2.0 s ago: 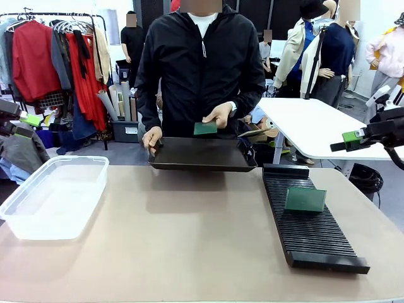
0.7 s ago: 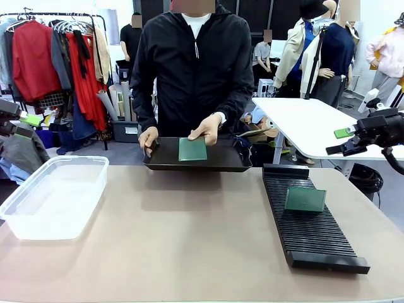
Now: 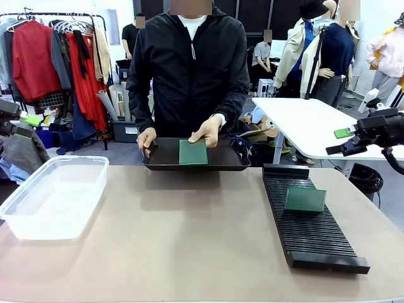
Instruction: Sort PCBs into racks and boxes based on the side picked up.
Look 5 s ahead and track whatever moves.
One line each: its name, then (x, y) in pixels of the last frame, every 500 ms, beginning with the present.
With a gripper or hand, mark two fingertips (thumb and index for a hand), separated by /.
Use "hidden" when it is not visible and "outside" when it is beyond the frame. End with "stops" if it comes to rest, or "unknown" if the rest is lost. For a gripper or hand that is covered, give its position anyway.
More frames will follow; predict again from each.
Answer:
robot's left gripper: (38, 123)/(32, 135) (39, 123)/(32, 134) (57, 122)/(52, 137) (81, 128)/(77, 145) (103, 132)/(99, 149) (129, 141)/(127, 158) (147, 144)/(146, 161) (160, 144)/(160, 162) (174, 146)/(176, 164) (184, 147)/(186, 166) (190, 145)/(192, 161)

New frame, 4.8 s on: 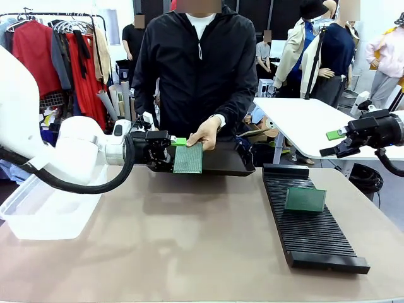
green circuit board: (188, 157) (189, 158) (190, 155) (190, 155) (190, 155) (190, 155) (190, 155) (178, 153) (147, 147) (107, 145) (83, 151)
black tray: (199, 158) (199, 158) (199, 158) (200, 159) (200, 158) (199, 157) (198, 156) (198, 155) (200, 155) (204, 154) (207, 154)
hand on the right: (187, 145)/(198, 147) (188, 145)/(198, 148) (189, 142)/(199, 145) (189, 141)/(199, 145) (190, 138)/(197, 142) (191, 134)/(196, 139) (227, 140)/(230, 148) (249, 144)/(251, 154) (251, 144)/(252, 154) (255, 143)/(258, 152) (258, 143)/(260, 153)
robot's left gripper: (188, 144)/(190, 162) (193, 149)/(194, 161) (195, 157)/(195, 159) (195, 158)/(195, 159) (195, 158)/(195, 159) (195, 158)/(195, 159) (195, 158)/(195, 159) (188, 154)/(188, 155) (154, 147)/(154, 148) (113, 149)/(112, 150) (84, 153)/(83, 153)

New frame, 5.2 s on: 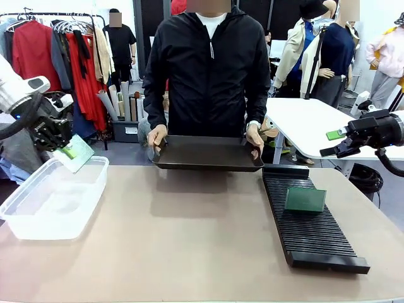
green circuit board: (74, 153) (73, 165) (72, 176) (71, 187) (72, 194) (73, 199) (73, 204) stops
robot's left gripper: (76, 157)/(75, 158) (70, 165)/(69, 165) (72, 179)/(71, 180) (72, 191)/(71, 192) (73, 201)/(72, 201) (76, 203)/(71, 205) (75, 195)/(58, 201) (71, 179)/(47, 186) (72, 179)/(48, 186) (73, 178)/(49, 185) (82, 144)/(67, 159)

